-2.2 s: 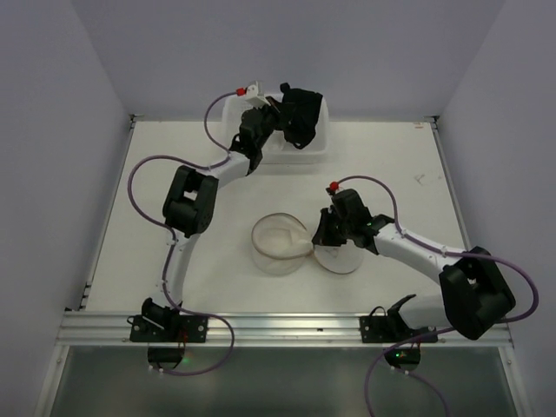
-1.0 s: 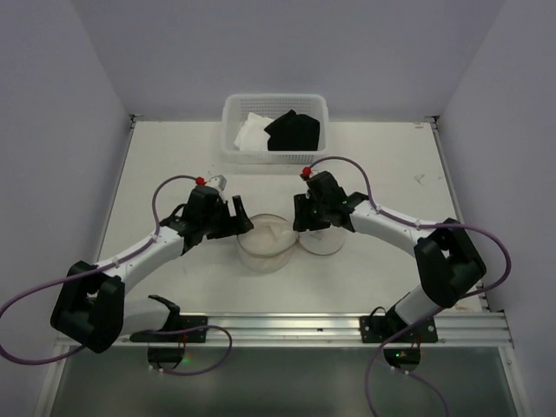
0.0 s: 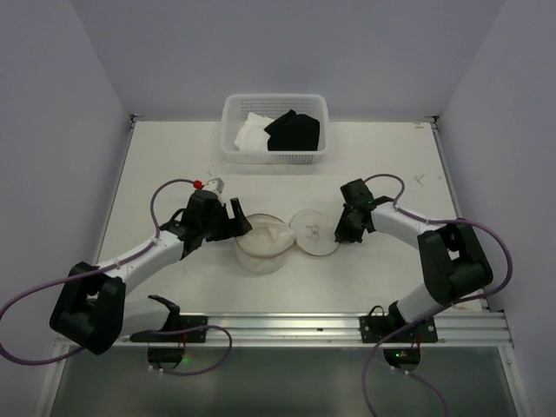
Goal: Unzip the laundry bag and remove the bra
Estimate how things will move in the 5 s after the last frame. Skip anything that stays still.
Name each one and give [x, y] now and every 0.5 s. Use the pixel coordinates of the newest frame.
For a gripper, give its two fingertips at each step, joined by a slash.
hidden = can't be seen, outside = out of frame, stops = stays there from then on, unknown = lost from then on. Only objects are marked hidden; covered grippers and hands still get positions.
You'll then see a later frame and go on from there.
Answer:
round white mesh laundry bag: [285, 239] [296, 221] [302, 222] [311, 223] [320, 223] [324, 218] [318, 219] [309, 234] [307, 235] [303, 235] [296, 236]
robot's left gripper: [228, 232]/[250, 227] [249, 236]/[266, 233] [283, 221]/[291, 219] [261, 214]/[282, 210] [256, 231]/[270, 227] [280, 217]/[280, 217] [289, 205]/[289, 205] [274, 206]/[274, 206] [272, 212]/[286, 209] [275, 222]/[277, 222] [252, 211]/[255, 211]
robot's right gripper: [338, 240]/[338, 240] [349, 204]/[349, 204] [340, 204]/[340, 204] [372, 209]/[372, 209] [375, 201]/[375, 201] [376, 190]/[376, 190] [354, 191]/[354, 191] [345, 219]/[345, 219] [345, 223]/[345, 223] [341, 227]/[341, 227] [340, 241]/[340, 241]

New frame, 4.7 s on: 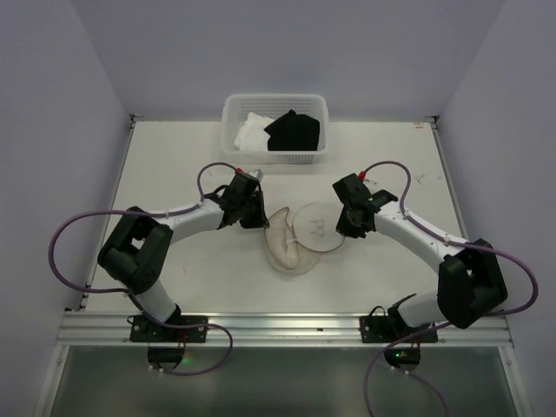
round white mesh laundry bag: [301, 237] [291, 236] [289, 235] [289, 235] [289, 235] [284, 234] [275, 232] [266, 231] [260, 230] [263, 231] [265, 231]
robot's left gripper: [268, 224]/[268, 224] [251, 192]/[270, 192] [298, 190]/[322, 197] [324, 235]/[338, 244] [334, 248]/[337, 250] [329, 247]/[335, 251] [319, 243]/[326, 247] [306, 239]/[313, 243] [297, 233]/[304, 237] [297, 238]/[304, 242] [303, 238]/[312, 243]
robot's right gripper: [344, 233]/[344, 233] [325, 237]/[339, 243] [355, 220]/[379, 238] [372, 238]/[394, 259] [373, 238]/[394, 260] [373, 238]/[394, 259] [371, 239]/[393, 260] stops

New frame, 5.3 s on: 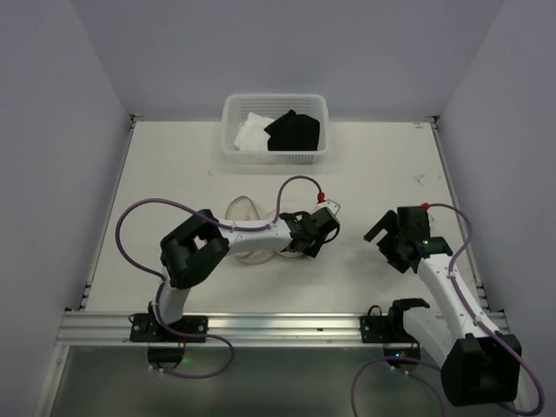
robot's left gripper: [305, 243]/[314, 248] [317, 241]/[317, 241] [307, 194]/[307, 194] [268, 220]/[268, 220] [229, 243]/[248, 233] [204, 243]/[230, 229] [246, 214]/[264, 209] [244, 240]/[262, 235] [227, 196]/[255, 190] [141, 171]/[178, 159] [115, 168]/[155, 154]
robot's right gripper: [367, 238]/[388, 259] [365, 237]/[386, 257] [358, 229]/[380, 246] [354, 226]/[375, 241] [353, 221]/[375, 234] [372, 197]/[396, 210] [384, 190]/[411, 201] [382, 201]/[409, 212] [393, 194]/[422, 205] [428, 182]/[464, 193] [439, 187]/[478, 196]

